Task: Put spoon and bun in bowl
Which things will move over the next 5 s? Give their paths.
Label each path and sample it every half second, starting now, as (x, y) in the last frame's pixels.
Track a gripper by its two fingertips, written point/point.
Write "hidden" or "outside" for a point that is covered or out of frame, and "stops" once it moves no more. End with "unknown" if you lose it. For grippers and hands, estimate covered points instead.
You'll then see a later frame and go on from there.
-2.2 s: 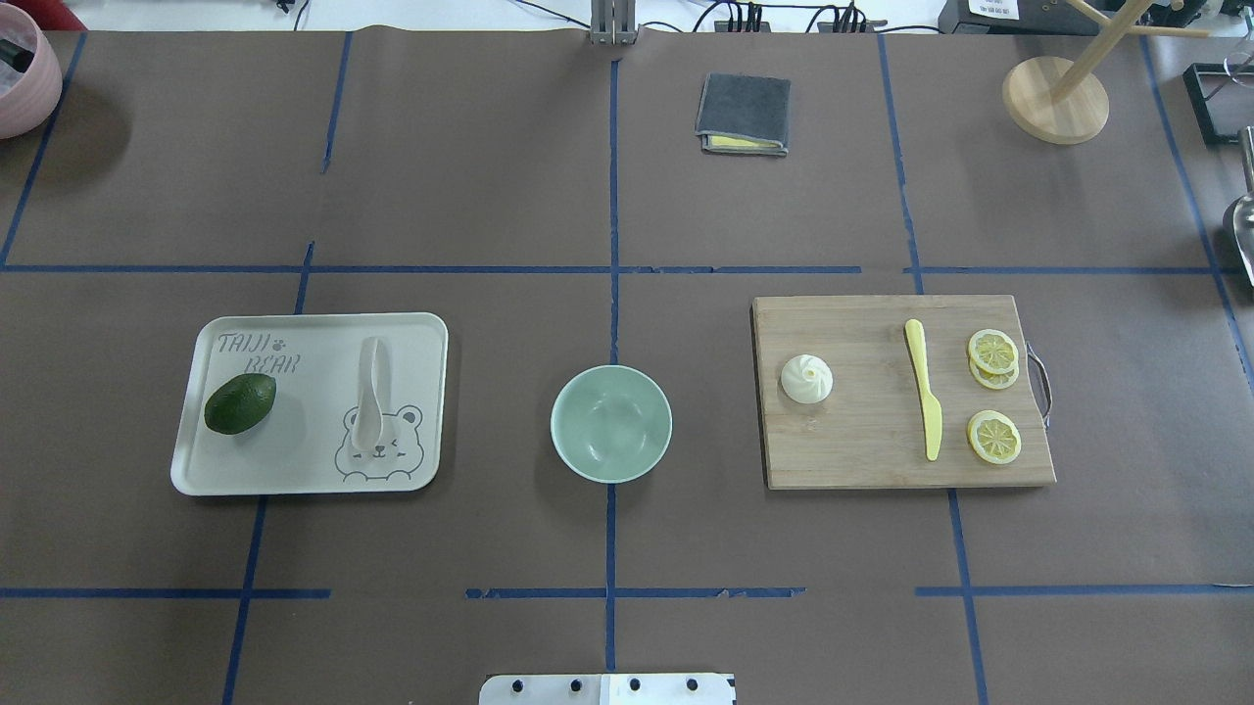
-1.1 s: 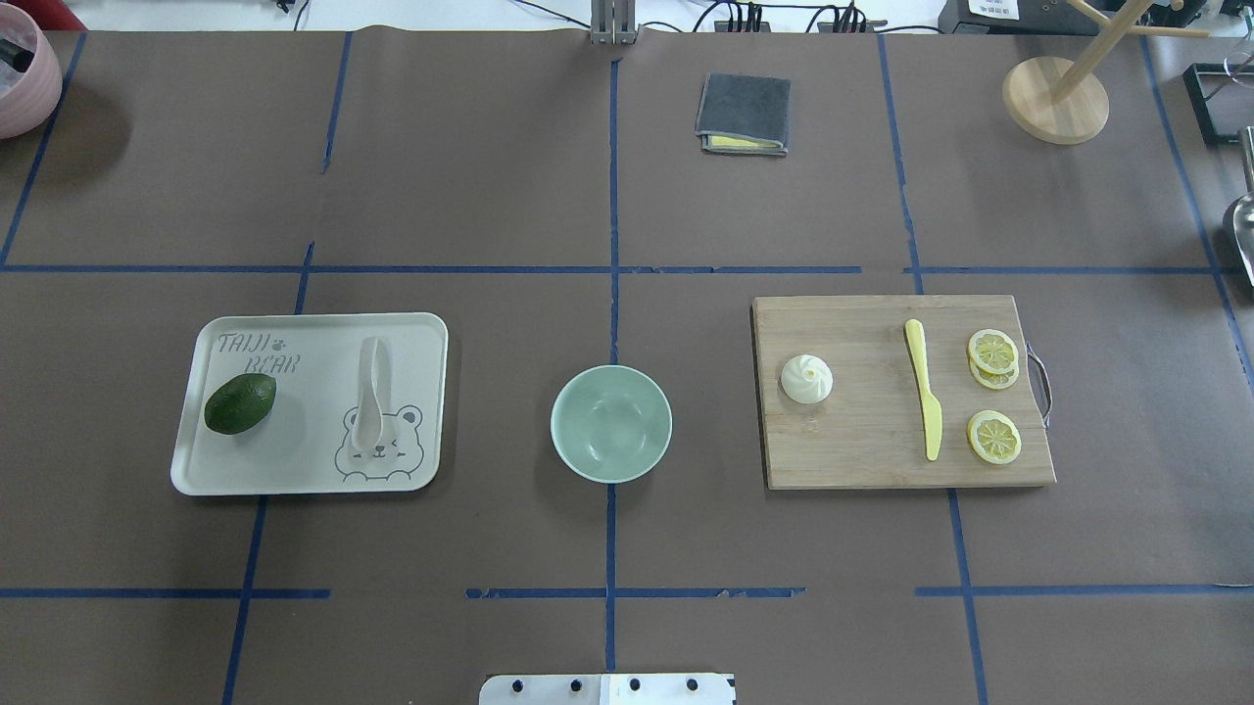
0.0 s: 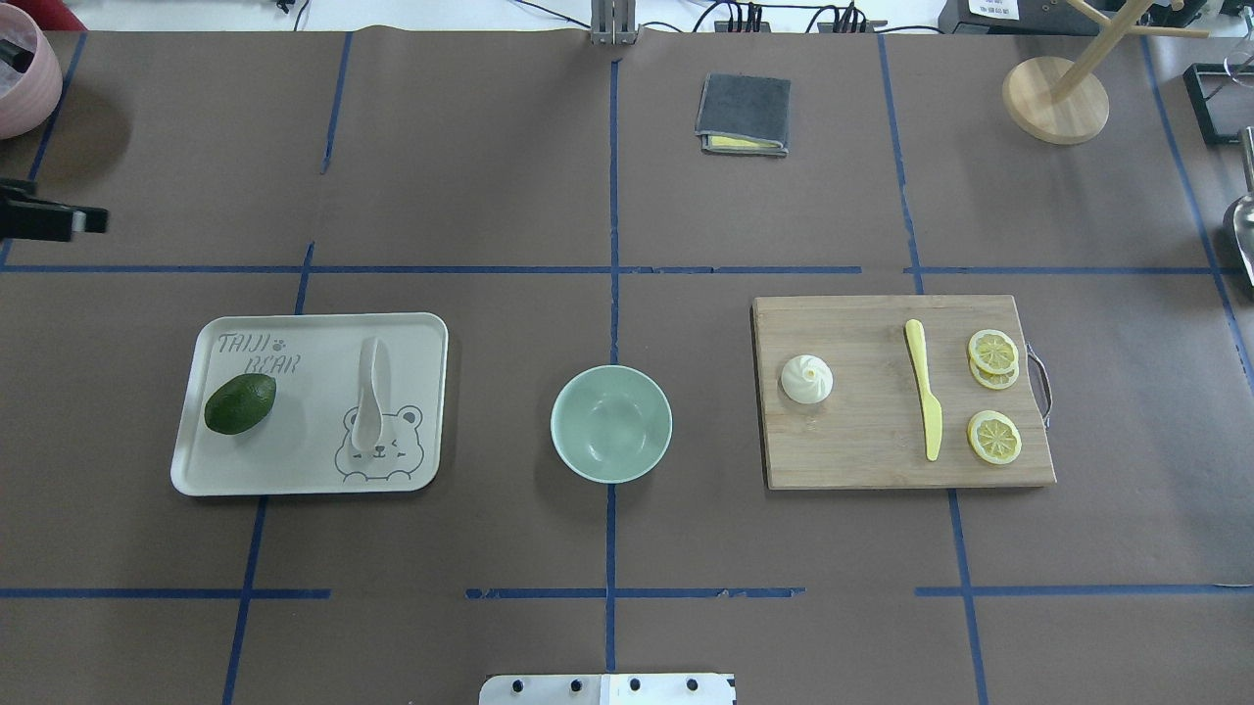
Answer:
white ceramic spoon: (370, 396) (370, 396) (370, 396) (370, 396) (370, 396) (396, 390) (425, 383) (453, 377) (502, 387) (554, 400) (598, 411)
robot's left gripper: (34, 192)/(99, 219) (223, 281)/(297, 291) (314, 351)/(387, 350) (337, 374)/(395, 370) (345, 380)/(395, 377) (361, 382)/(386, 381) (371, 379)/(384, 378) (433, 360)/(447, 355) (551, 367)/(563, 359) (572, 383)/(591, 370) (527, 393)/(602, 366)

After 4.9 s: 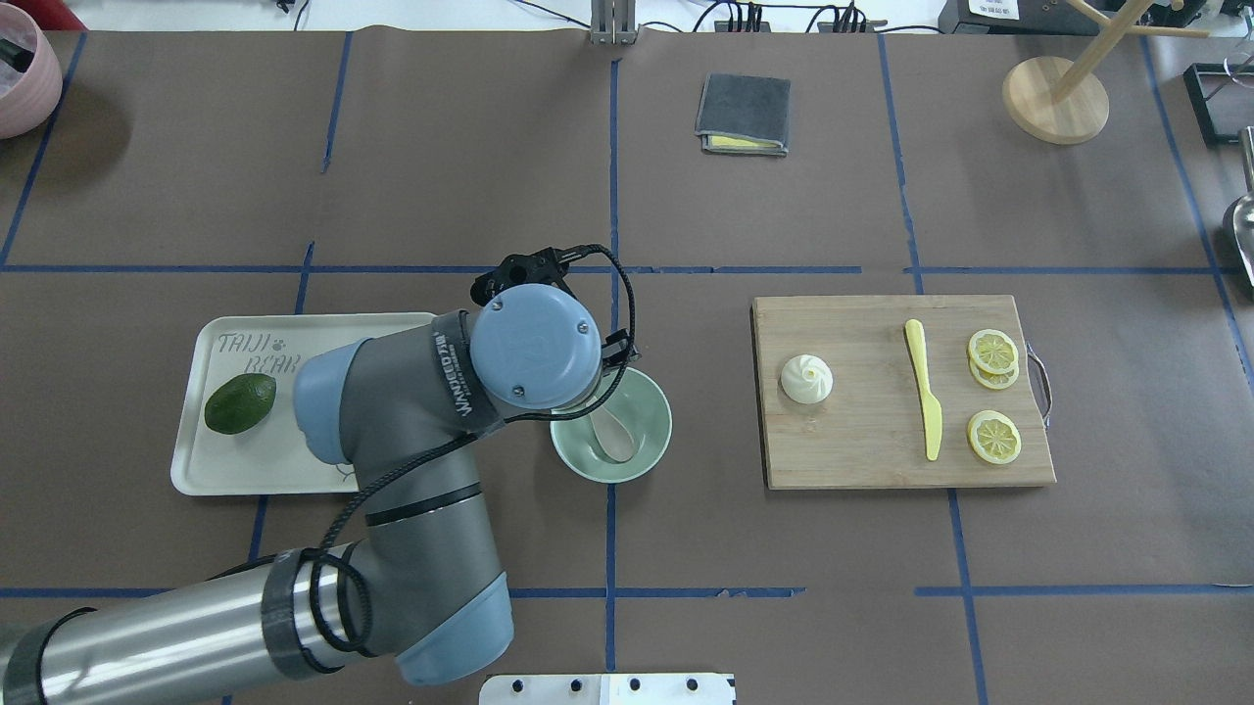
white steamed bun: (805, 378) (805, 378) (805, 378) (805, 378) (805, 378) (805, 378) (805, 378) (806, 378) (769, 365) (703, 380) (633, 429)
robot's left gripper: (536, 394)/(606, 364) (426, 315)/(511, 318) (141, 148)/(222, 191) outside outside outside stops
robot's right gripper: outside outside (1240, 211)/outside (1106, 219)/(1174, 201) (944, 268)/(1020, 252) (843, 357)/(918, 341) (784, 399)/(852, 384) (793, 403)/(839, 393) (792, 392)/(797, 390) (674, 368)/(680, 368) (619, 409)/(643, 407)

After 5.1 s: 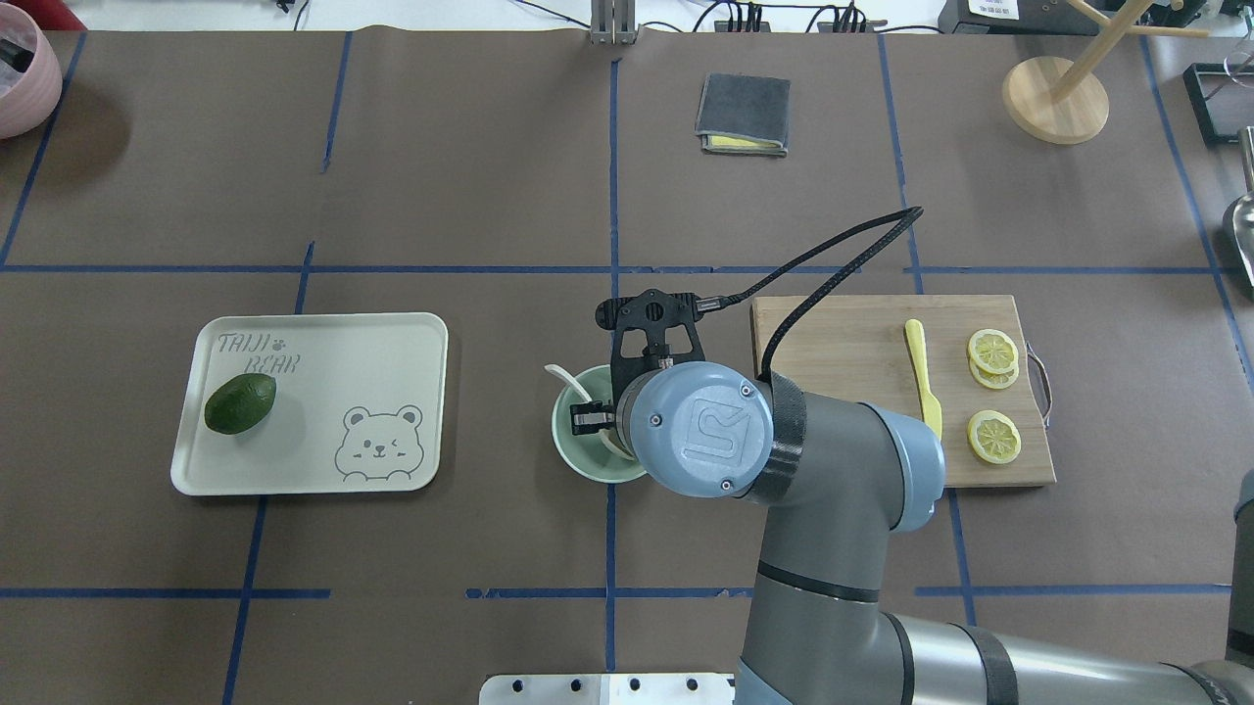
robot's right gripper: (616, 410)/(645, 407) (608, 392)/(691, 381) (764, 274)/(842, 248) (1051, 189)/(1113, 148) outside outside outside outside stops

